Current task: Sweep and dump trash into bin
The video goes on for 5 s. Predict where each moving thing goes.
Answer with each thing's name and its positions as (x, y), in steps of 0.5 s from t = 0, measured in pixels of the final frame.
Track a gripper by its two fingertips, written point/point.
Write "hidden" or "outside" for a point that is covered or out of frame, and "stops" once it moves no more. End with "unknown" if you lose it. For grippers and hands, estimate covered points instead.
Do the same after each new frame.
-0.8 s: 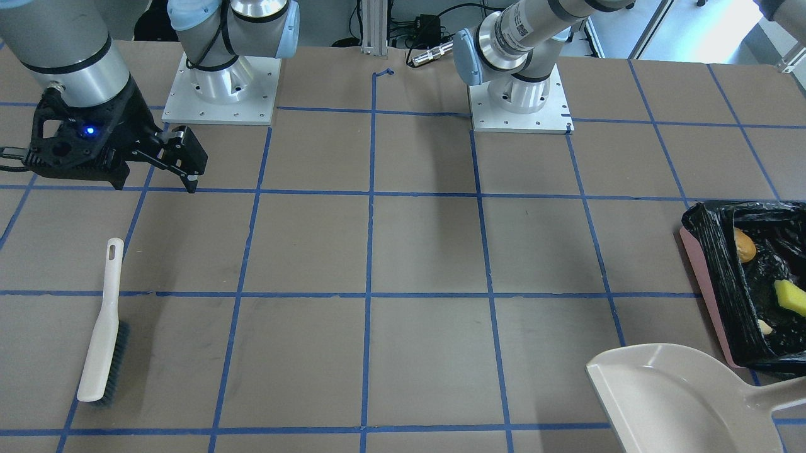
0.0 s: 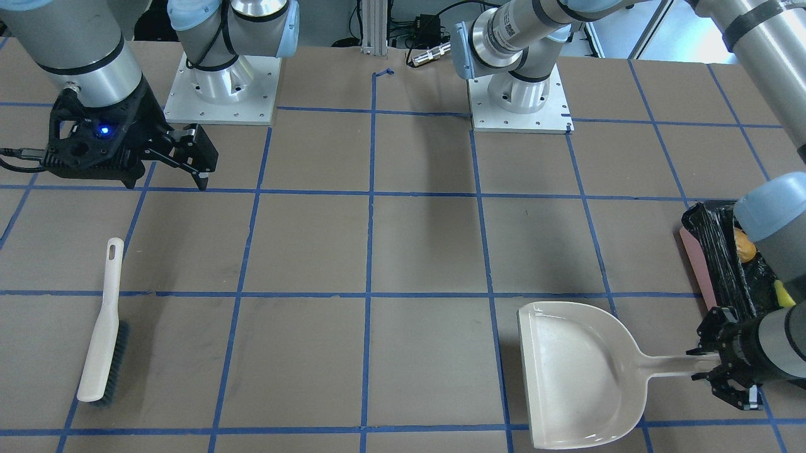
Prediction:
white plastic dustpan: (597, 372) (584, 364) (572, 356) (559, 348) stops
robot's left gripper: (695, 356)/(700, 377) (659, 348)/(663, 368) (644, 344)/(648, 363) (640, 334)/(644, 352) (633, 329)/(637, 347) (634, 328)/(639, 349) (636, 321)/(645, 357) (661, 330)/(680, 383) (679, 335)/(697, 392) (646, 326)/(634, 379) (609, 302)/(567, 335)
robot's right gripper: (203, 186)/(138, 184) (203, 187)/(137, 185) (207, 188)/(143, 186) (208, 188)/(146, 181) (216, 187)/(155, 181) stops

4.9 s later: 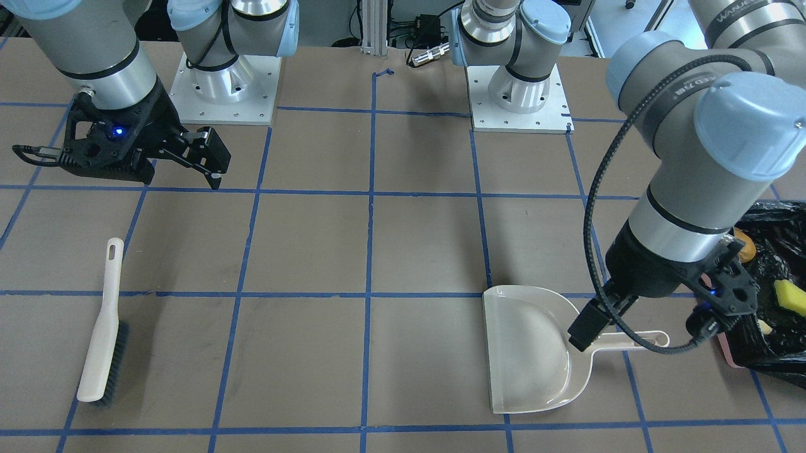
robot's left gripper: (614, 308)/(577, 346) (593, 280)/(537, 296) (581, 249)/(518, 251) (572, 230)/(509, 223) (574, 234)/(512, 225) (577, 239)/(514, 231) (576, 237)/(513, 231) (579, 238)/(516, 233) (576, 246)/(514, 240) stops

